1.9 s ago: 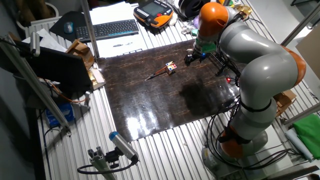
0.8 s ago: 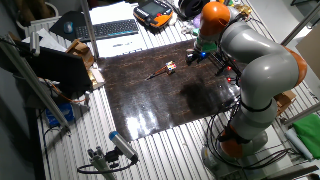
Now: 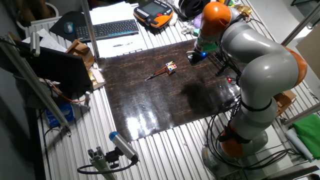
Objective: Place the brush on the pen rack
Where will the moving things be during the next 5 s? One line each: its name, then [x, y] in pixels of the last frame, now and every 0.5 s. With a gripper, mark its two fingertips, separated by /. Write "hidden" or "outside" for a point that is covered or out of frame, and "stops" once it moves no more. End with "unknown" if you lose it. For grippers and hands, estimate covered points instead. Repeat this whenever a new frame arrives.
gripper: [192, 64]/[192, 64] [190, 64]/[190, 64] [185, 67]/[185, 67] [182, 68]/[182, 68] [179, 68]/[179, 68] [178, 68]/[178, 68] [176, 69]/[176, 69] [176, 69]/[176, 69] [176, 69]/[176, 69] [176, 69]/[176, 69] [172, 69]/[172, 69]

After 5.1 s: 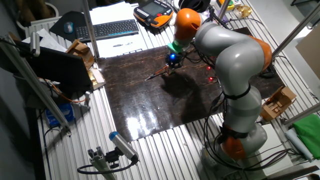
gripper: [169, 68]/[169, 68] [166, 69]/[166, 69] [162, 70]/[162, 70] [160, 69]/[161, 71] [157, 68]/[161, 73] [157, 68]/[161, 73] [157, 69]/[161, 73] stops

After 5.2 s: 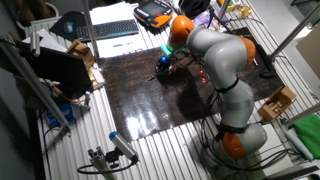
red-handled calligraphy brush: [158, 73] [158, 73] [160, 72] [165, 68] [170, 65] [173, 64] [175, 64] [176, 64] [180, 61] [185, 56] [191, 54]
gripper: [158, 72]/[159, 73] [159, 71]/[159, 72] [162, 68]/[163, 69] [167, 65]/[167, 65] [171, 63]/[172, 63] [176, 61]/[176, 62] [177, 61]/[178, 62] [177, 61]/[178, 62] [178, 60]/[178, 60] [186, 53]/[186, 54] [194, 50]/[194, 51]

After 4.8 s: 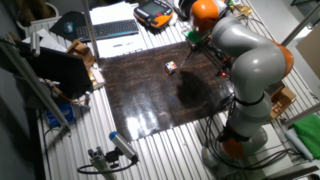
red-handled calligraphy brush: [190, 55] [194, 53] [195, 52] [195, 52] [196, 52] [196, 52] [196, 49] [197, 48] [198, 47] stops
gripper: [191, 51]/[191, 52] [196, 49]/[197, 50] [197, 49]/[198, 49] [197, 49]/[198, 50] [197, 49]/[198, 50] [197, 49]/[198, 50] [197, 46]/[198, 46] [197, 43]/[197, 44] [198, 43]/[199, 43] stops

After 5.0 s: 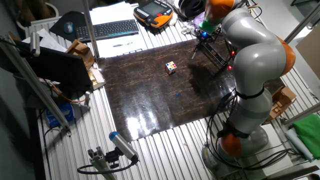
gripper: [199, 42]/[200, 43] [200, 42]/[201, 42] [201, 42]/[202, 42] [201, 42]/[202, 43] [200, 42]/[202, 43] [200, 42]/[202, 44] [198, 42]/[201, 43] [197, 44]/[198, 44] [196, 47]/[196, 47] [196, 49]/[196, 49] [196, 50]/[196, 50]

